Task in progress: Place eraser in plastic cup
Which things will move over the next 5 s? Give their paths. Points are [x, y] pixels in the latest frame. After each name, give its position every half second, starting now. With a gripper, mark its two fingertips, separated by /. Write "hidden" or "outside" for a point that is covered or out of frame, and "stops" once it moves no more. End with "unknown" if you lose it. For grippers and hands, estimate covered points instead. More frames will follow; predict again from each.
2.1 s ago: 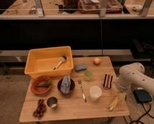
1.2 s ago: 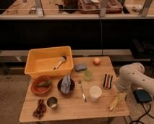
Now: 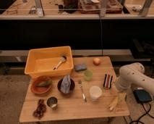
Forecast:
robot's right gripper: [118, 100]/[112, 84] [119, 95]/[111, 80] [121, 88]/[108, 76] [121, 88]/[108, 76] [121, 86]/[107, 75] [120, 85]/[106, 74] [120, 85]/[106, 74] [119, 83]/[105, 73] [115, 78]/[100, 68] stops

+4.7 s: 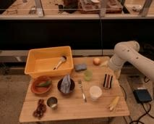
robot's right gripper: [115, 78]/[100, 68] [113, 76]/[99, 67] [109, 77]/[96, 68] [108, 80]/[95, 71] [110, 80]/[97, 72] [112, 81]/[98, 73] [113, 82]/[100, 76] [114, 84]/[100, 78] [114, 85]/[100, 79] [113, 86]/[99, 80] [113, 86]/[99, 80]

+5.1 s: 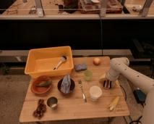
striped eraser: [108, 81] [108, 81] [107, 81] [107, 81] [109, 77] [112, 71] [108, 65] [101, 61] [95, 63] [93, 66] [91, 69]
robot's right gripper: [113, 86]/[99, 80] [111, 85]/[102, 82] [110, 85]/[102, 82] [110, 85]/[102, 81] [112, 83]/[104, 80] [115, 75]/[106, 72] [111, 68]/[103, 65] [103, 64]/[95, 61] [98, 66]/[89, 64] [96, 69]/[87, 67] [94, 71]/[85, 70]

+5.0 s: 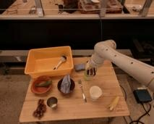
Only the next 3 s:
striped eraser: [91, 69] [90, 71] [90, 72] [89, 72] [88, 73] [88, 85] [88, 92]
green plastic cup: [88, 75] [88, 75] [88, 75] [88, 75] [88, 76] [87, 80] [86, 83]
robot's right gripper: [94, 71]/[85, 70] [93, 73]/[84, 72] [92, 74]/[83, 73] [92, 74]/[83, 73] [93, 74]/[81, 72] [95, 75]/[81, 72] [97, 73]/[82, 70]

